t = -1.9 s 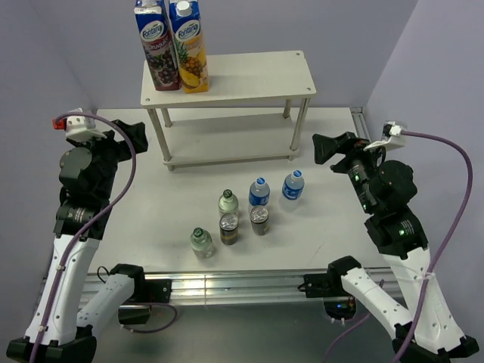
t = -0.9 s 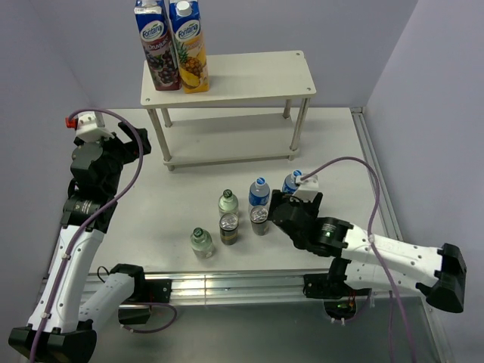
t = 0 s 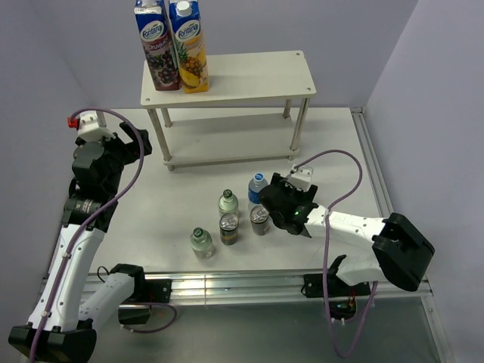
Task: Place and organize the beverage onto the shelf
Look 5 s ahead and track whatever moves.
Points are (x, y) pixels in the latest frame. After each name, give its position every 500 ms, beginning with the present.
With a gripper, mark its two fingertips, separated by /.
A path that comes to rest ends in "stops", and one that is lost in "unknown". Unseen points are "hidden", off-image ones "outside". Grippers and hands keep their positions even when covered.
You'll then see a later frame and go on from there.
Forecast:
blue-label water bottle: (292, 191) hidden hidden hidden hidden hidden hidden (265, 127) stops
robot's right gripper: (281, 184)/(305, 192) (287, 182)/(303, 189) (287, 159)/(305, 166) (275, 128)/(293, 134) (264, 123)/(281, 128) (262, 119)/(278, 125) (259, 116)/(282, 125) (265, 115)/(289, 125) (269, 127)/(296, 137) (261, 176)/(288, 181) (252, 188)/(279, 191)

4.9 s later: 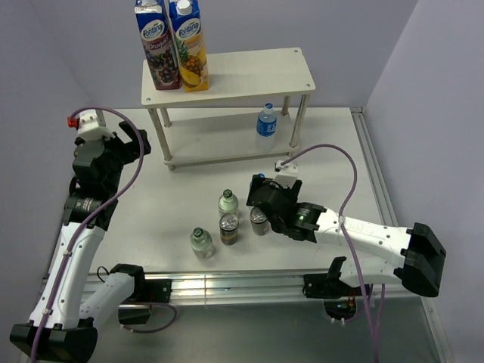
blue-label water bottle: (259, 195) (259, 195) (261, 191) (261, 171) hidden hidden hidden hidden hidden hidden (249, 124)
robot's right gripper: (254, 188)/(281, 191) (251, 190)/(275, 192) (253, 182)/(272, 184) (253, 172)/(272, 173) (248, 131)/(268, 135) (242, 128)/(261, 130) (243, 123)/(261, 126) (244, 119)/(262, 122) (240, 111)/(266, 116) (241, 120)/(267, 126) (229, 138)/(256, 141)

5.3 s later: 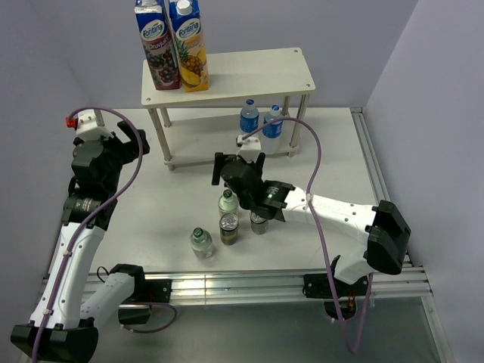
green-capped glass bottle: (228, 206) (228, 206) (228, 206) (229, 204) (228, 182) (230, 129) (249, 81) (250, 70) (247, 66) (246, 64) (242, 61)
robot's right gripper: (217, 166)/(245, 166) (220, 189)/(243, 188) (223, 192)/(236, 191) (226, 188)/(235, 188) (226, 181)/(235, 180) (222, 110)/(233, 110) (251, 53)/(263, 54) (249, 42)/(261, 42) (246, 35)/(257, 36) (243, 28)/(254, 30) (241, 23)/(252, 25)

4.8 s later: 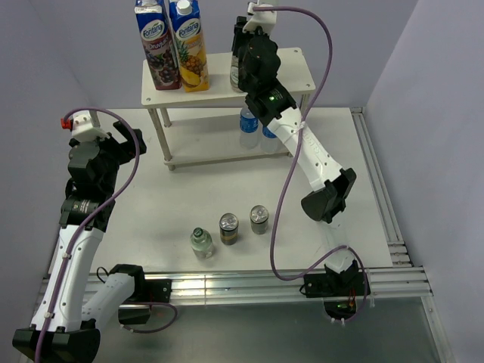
green-capped glass bottle: (243, 62) (239, 60) (237, 59) (235, 58) (236, 57) (253, 56) (254, 56) stops
robot's left gripper: (110, 140)/(138, 130) (110, 140)/(138, 130) (110, 140)/(137, 130) (109, 140)/(137, 130) (109, 140)/(137, 130) (109, 140)/(137, 130) (109, 140)/(137, 130) (107, 141)/(135, 130) (125, 143)/(152, 135) (175, 199)/(198, 197) (188, 237)/(216, 234)
robot's right gripper: (242, 24)/(253, 25) (237, 24)/(248, 24) (222, 41)/(247, 41) (218, 70)/(247, 68) (227, 70)/(256, 70) (245, 65)/(273, 67) (240, 70)/(269, 70) (245, 76)/(276, 76) (257, 109)/(290, 108) (297, 156)/(326, 158) (302, 168)/(331, 171)

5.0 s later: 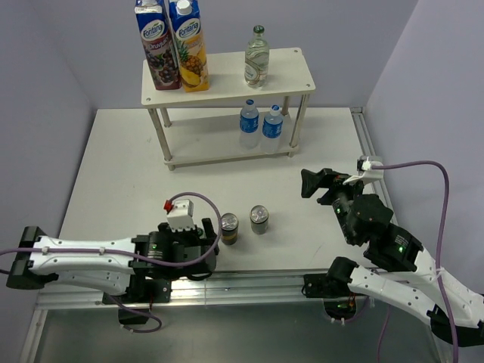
green-capped glass bottle: (256, 58) (256, 58) (256, 58) (256, 58) (256, 58) (256, 58) (256, 58) (256, 58) (259, 58) (265, 57) (271, 56)
robot's left gripper: (187, 238)/(215, 234) (183, 241)/(209, 236) (188, 245)/(214, 240) (190, 241)/(209, 238) (196, 234)/(216, 230) (200, 177)/(223, 177) (219, 93)/(242, 94) (208, 76)/(231, 77) (225, 68)/(246, 69) (232, 65)/(253, 66) (238, 64)/(259, 67)

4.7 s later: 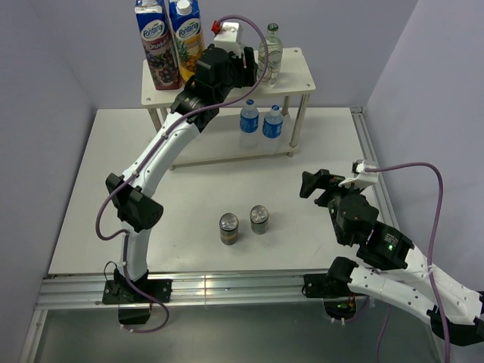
green-capped glass bottle: hidden hidden (242, 55) (249, 52) stops
robot's left gripper: (236, 64)/(257, 66) (240, 64)/(260, 66) (240, 63)/(262, 66) (241, 75)/(265, 79) (239, 76)/(266, 81) (219, 101)/(249, 105) (208, 209)/(235, 216) (211, 233)/(237, 240) (218, 225)/(242, 230) (214, 215)/(231, 217) (183, 165)/(201, 162)
robot's right gripper: (304, 171)/(332, 176) (304, 171)/(332, 176) (304, 171)/(332, 176) (303, 171)/(332, 177) (302, 172)/(331, 177) (302, 172)/(330, 177) (297, 173)/(325, 178) (296, 177)/(323, 181) (296, 180)/(324, 184) stops

